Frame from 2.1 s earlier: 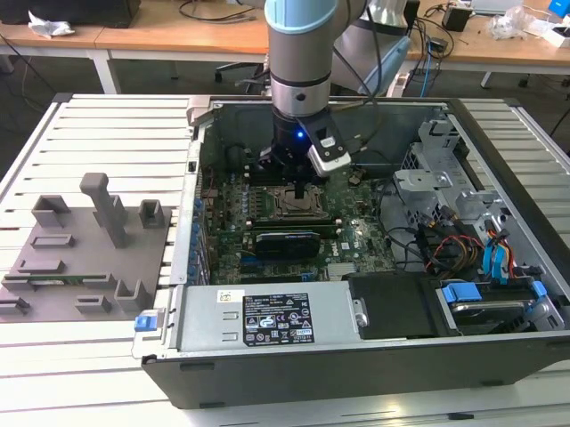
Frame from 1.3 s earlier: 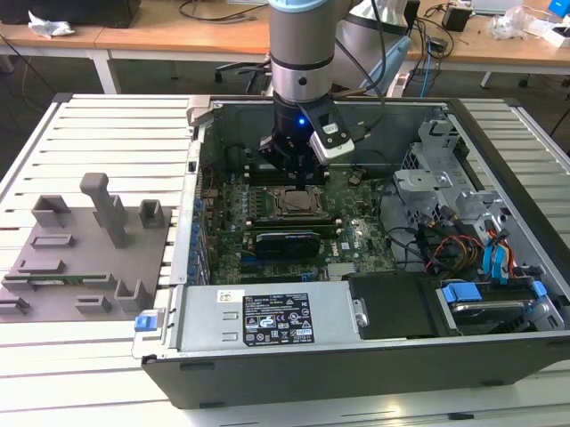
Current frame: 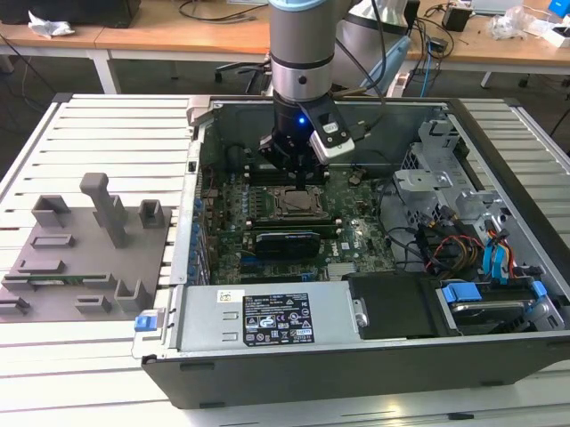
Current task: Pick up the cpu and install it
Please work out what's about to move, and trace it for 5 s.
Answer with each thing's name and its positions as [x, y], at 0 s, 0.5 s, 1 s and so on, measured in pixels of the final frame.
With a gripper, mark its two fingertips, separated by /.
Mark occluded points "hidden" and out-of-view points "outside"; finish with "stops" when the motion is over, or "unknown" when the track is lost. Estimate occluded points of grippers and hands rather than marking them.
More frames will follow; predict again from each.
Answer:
gripper: [300, 188]/[300, 188] [301, 184]/[301, 184] [303, 203]/[302, 203] [299, 207]/[299, 207] [298, 209]/[298, 209] [297, 210]/[297, 210] [297, 210]/[297, 210] [297, 210]/[297, 210] [297, 210]/[297, 210] [294, 211]/[294, 211] [288, 212]/[287, 212]

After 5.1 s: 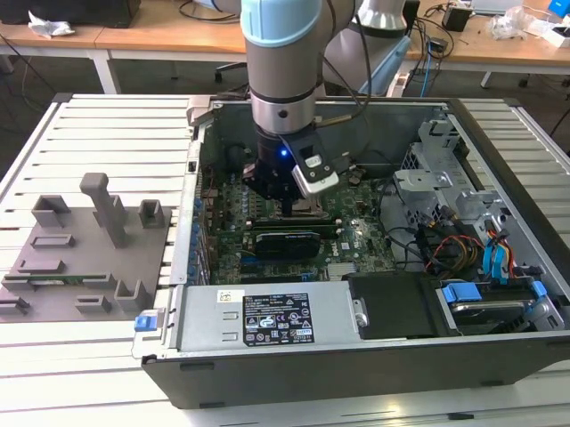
gripper: [287, 213]/[287, 213] [286, 217]/[286, 217] [284, 217]/[284, 217] [284, 218]/[283, 218] [283, 216]/[283, 216] [283, 218]/[283, 218] [283, 219]/[282, 219] [280, 218]/[279, 218] [277, 217]/[277, 217] stops

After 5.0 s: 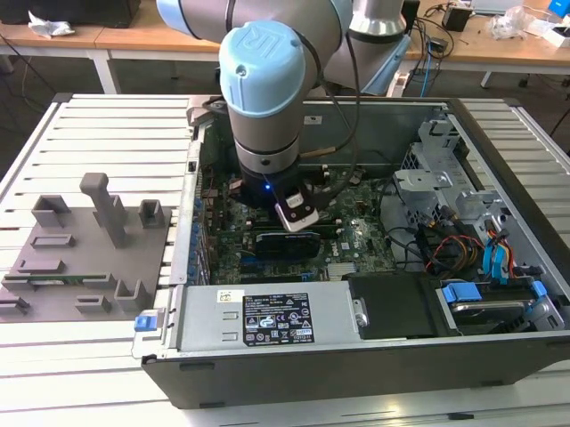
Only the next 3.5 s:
gripper: [273, 216]/[273, 216] [273, 216]/[272, 216] [273, 212]/[273, 212] [274, 211]/[273, 211] [280, 213]/[279, 213] [289, 210]/[289, 210] [294, 202]/[294, 202] [300, 200]/[300, 200]

